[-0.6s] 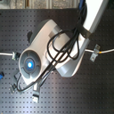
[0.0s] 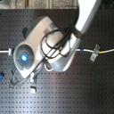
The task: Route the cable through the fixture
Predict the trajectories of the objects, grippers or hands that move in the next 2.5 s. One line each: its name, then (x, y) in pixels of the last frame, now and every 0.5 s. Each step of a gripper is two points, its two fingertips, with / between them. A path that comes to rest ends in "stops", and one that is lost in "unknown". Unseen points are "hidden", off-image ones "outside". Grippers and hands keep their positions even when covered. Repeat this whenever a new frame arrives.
robot's right gripper: (41, 57)/(42, 56) (38, 54)/(38, 53) (38, 53)/(38, 52) (37, 49)/(37, 47) (35, 48)/(35, 47) (35, 48)/(35, 47)

